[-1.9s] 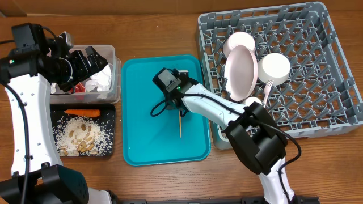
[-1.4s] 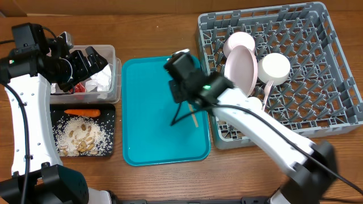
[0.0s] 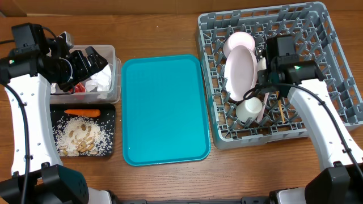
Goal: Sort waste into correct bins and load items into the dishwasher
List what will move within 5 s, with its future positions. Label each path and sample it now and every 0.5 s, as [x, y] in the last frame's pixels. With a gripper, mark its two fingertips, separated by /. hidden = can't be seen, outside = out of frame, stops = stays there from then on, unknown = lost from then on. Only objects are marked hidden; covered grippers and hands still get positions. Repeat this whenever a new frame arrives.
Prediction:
wooden chopstick: [277, 88] [279, 87] [270, 88] [258, 97] stops
robot's right gripper: [275, 80]/[275, 80] [278, 78]/[279, 78] [270, 81]/[271, 81] [266, 84]/[275, 82] [260, 62]/[293, 59] [258, 63]/[290, 60] [257, 63]/[289, 61] [272, 69]/[312, 64] [288, 133]/[340, 121] [277, 145]/[324, 131] [256, 127]/[294, 113]

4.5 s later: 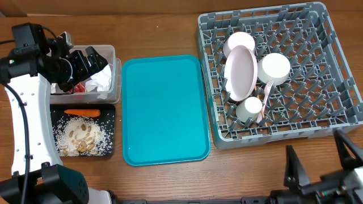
robot's left gripper: [84, 77]/[106, 62] [84, 77]/[106, 62] [84, 77]/[106, 62] [84, 77]/[106, 62] [84, 77]/[106, 62] [84, 77]/[106, 62] [84, 77]/[106, 62] [84, 77]/[106, 62] [84, 77]/[106, 62] [103, 71]/[133, 69] [112, 124]/[142, 125]
robot's right gripper: [277, 145]/[324, 131] [256, 127]/[294, 113] [247, 120]/[280, 107] [252, 118]/[282, 112] [256, 116]/[286, 115] stops

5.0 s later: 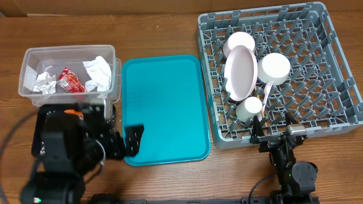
robot's left gripper: [112, 124]/[142, 125] [115, 118]/[142, 121] [114, 122]/[141, 124] [101, 119]/[131, 121] stops

